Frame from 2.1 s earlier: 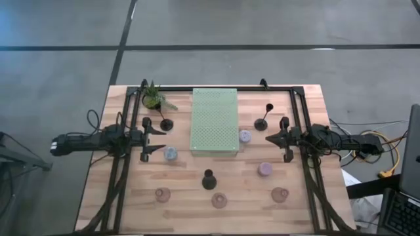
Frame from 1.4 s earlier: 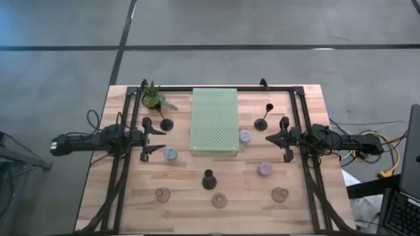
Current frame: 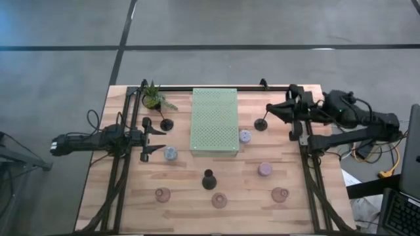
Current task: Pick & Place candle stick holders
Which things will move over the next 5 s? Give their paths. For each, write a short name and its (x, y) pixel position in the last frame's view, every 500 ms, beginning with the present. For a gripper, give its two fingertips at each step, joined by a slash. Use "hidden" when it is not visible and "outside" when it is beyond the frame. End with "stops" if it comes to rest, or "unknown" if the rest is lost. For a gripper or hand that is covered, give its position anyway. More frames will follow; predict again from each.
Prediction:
robot's right gripper: (267, 107)/(267, 107) (265, 117)/(265, 117) (265, 133)/(266, 126) (255, 142)/(254, 129) (247, 143)/(247, 129) (245, 145)/(246, 132) (243, 145)/(244, 131) (240, 144)/(241, 130) (241, 145)/(242, 131) (246, 140)/(247, 126) (243, 141)/(244, 127)

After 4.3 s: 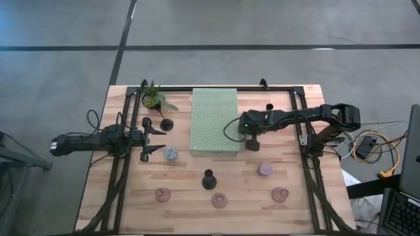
lavender patterned candle tin: (245, 136) (245, 136) (246, 136) (246, 136) (247, 136) (249, 134) (248, 128) (243, 121) (237, 112) (222, 100) (216, 95)
robot's right gripper: (244, 140)/(245, 126) (244, 141)/(245, 127) (243, 144)/(243, 130) (242, 143)/(243, 131) (243, 141)/(244, 131) (246, 140)/(247, 129) (247, 135)/(248, 124) (244, 127)/(245, 115) (231, 118)/(231, 106) (218, 106)/(218, 95) (215, 104)/(215, 93)

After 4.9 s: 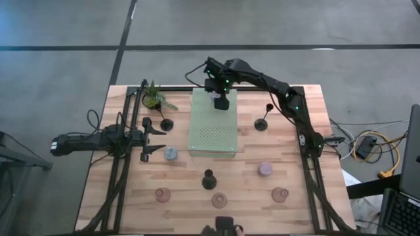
robot's right gripper: (215, 104)/(216, 93) (213, 101)/(214, 90) (213, 101)/(214, 90) (213, 101)/(214, 89) (216, 92)/(218, 79) (226, 87)/(228, 73) (240, 99)/(242, 85) (252, 116)/(251, 104) (258, 153)/(259, 143) (261, 164)/(268, 150) (260, 168)/(269, 155)

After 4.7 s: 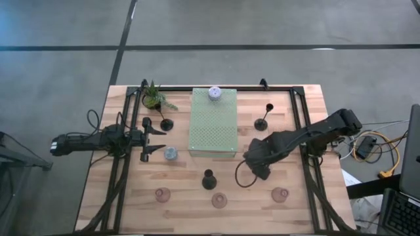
pink-purple candle tin: (265, 169) (265, 169) (265, 169) (265, 169) (264, 169) (263, 168) (261, 165) (256, 155) (243, 141) (232, 137) (231, 139)
robot's right gripper: (261, 166)/(269, 152) (260, 170)/(269, 158) (259, 173)/(268, 163) (257, 176)/(266, 165) (259, 175)/(266, 166) (261, 176)/(267, 167) (262, 174)/(267, 163) (254, 161)/(257, 149) (239, 145)/(242, 134) (228, 144)/(229, 132) (228, 148)/(229, 136)

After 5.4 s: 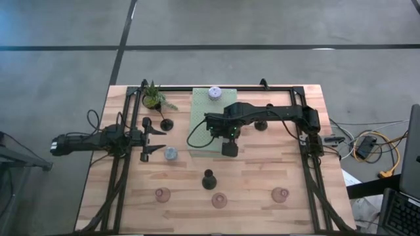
robot's left gripper: (167, 135)/(166, 146) (167, 135)/(166, 146) (167, 135)/(166, 146) (167, 135)/(166, 146) (167, 135)/(166, 146) (167, 135)/(166, 146) (167, 135)/(166, 146) (167, 135)/(166, 146) (167, 135)/(166, 146) (160, 123)/(160, 133) (161, 127)/(162, 137)
robot's right gripper: (227, 147)/(228, 135) (226, 148)/(228, 133) (228, 146)/(230, 130) (239, 137)/(244, 119) (267, 138)/(270, 120) (293, 121)/(297, 103) (302, 120)/(306, 103) stops

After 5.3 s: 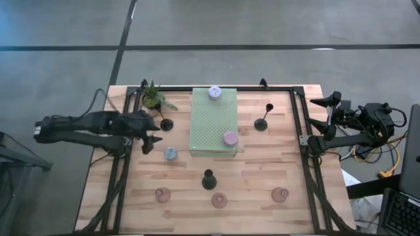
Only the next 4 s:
robot's left gripper: (163, 131)/(165, 140) (166, 136)/(169, 144) (166, 143)/(170, 152) (166, 148)/(171, 159) (169, 147)/(173, 159) (170, 146)/(174, 159) stops

